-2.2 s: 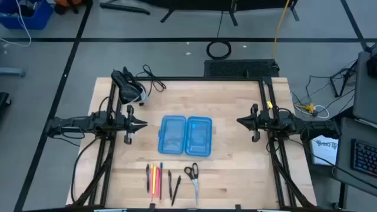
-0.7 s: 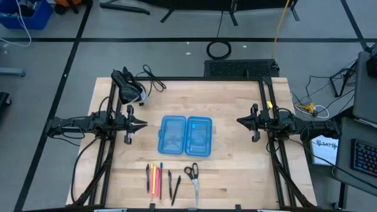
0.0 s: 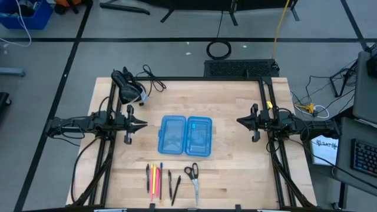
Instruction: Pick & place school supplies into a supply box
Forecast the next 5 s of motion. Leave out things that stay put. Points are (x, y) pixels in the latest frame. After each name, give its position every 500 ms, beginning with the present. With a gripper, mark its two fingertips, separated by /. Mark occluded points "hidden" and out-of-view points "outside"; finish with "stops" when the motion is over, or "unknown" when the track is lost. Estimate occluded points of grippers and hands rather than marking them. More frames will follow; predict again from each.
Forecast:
robot's left gripper: (148, 123)/(148, 125) (148, 123)/(148, 125) (147, 122)/(147, 124) (143, 119)/(143, 121) (151, 129)/(151, 130) (151, 164)/(151, 164) (144, 168)/(149, 169) (142, 163)/(151, 166) (140, 163)/(148, 165) (141, 165)/(149, 168) (142, 165)/(150, 168)

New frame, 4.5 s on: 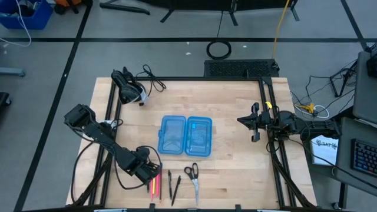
robot's left gripper: (141, 165)/(149, 168) (142, 165)/(150, 168) (143, 165)/(150, 168) (145, 165)/(149, 166) (148, 166)/(148, 166) (150, 165)/(150, 166) (149, 165)/(149, 165) (146, 163)/(146, 163) (147, 169)/(151, 171) (144, 166)/(150, 169) (144, 168)/(149, 170)

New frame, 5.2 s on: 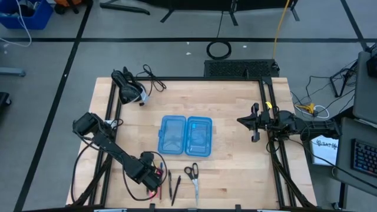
black pen: (148, 180) (147, 178) (145, 175) (145, 174) (145, 174) (145, 174) (145, 174) (145, 171) (145, 169) (144, 166) (144, 163)
robot's left gripper: (145, 169)/(151, 171) (148, 171)/(150, 171) (146, 164)/(147, 165) (145, 166)/(145, 166) (142, 164)/(148, 167) (145, 166)/(149, 169) (147, 165)/(149, 167) (148, 165)/(149, 165) (147, 163)/(149, 164) (146, 159)/(147, 160) (146, 159)/(147, 160)

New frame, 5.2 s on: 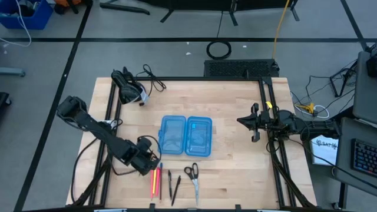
black pen: (144, 162) (167, 151) (178, 143) (189, 135) (194, 131) (193, 133) (191, 134) (190, 135) stops
robot's left gripper: (150, 156)/(151, 157) (172, 146)/(173, 147) (188, 130)/(189, 131) (197, 127)/(198, 128) (193, 125)/(195, 125) (192, 130)/(193, 130) (192, 129)/(194, 130) (190, 129)/(191, 129) (189, 129)/(193, 130) (194, 126)/(199, 129) (161, 136)/(166, 140)

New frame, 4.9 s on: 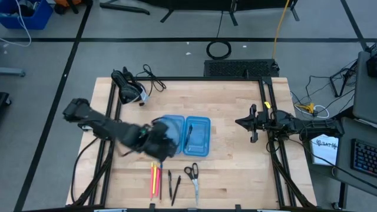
robot's left gripper: (167, 135)/(173, 139) (161, 156)/(163, 161) (174, 147)/(174, 147) (150, 128)/(151, 128) stops
robot's right gripper: (235, 122)/(235, 122) (236, 121)/(236, 121) (237, 130)/(237, 130) (236, 131)/(236, 131) (233, 127)/(233, 127) (194, 146)/(194, 146) (164, 156)/(164, 156) (165, 163)/(167, 162) (162, 176)/(167, 173) (159, 180)/(161, 174) (166, 164)/(163, 158)

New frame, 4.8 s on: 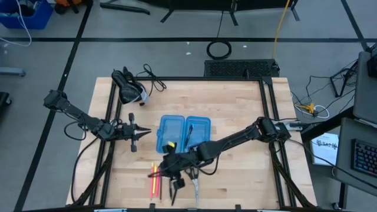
robot's left gripper: (151, 130)/(151, 132) (150, 124)/(151, 126) (149, 122)/(150, 124) (150, 124)/(150, 126) stops
robot's right gripper: (161, 173)/(159, 166) (173, 157)/(169, 151) (173, 163)/(169, 159) (169, 174)/(164, 171) (181, 184)/(175, 182) (178, 186)/(173, 183) (179, 186)/(174, 183) (182, 184)/(177, 182) (186, 182)/(185, 182) stops

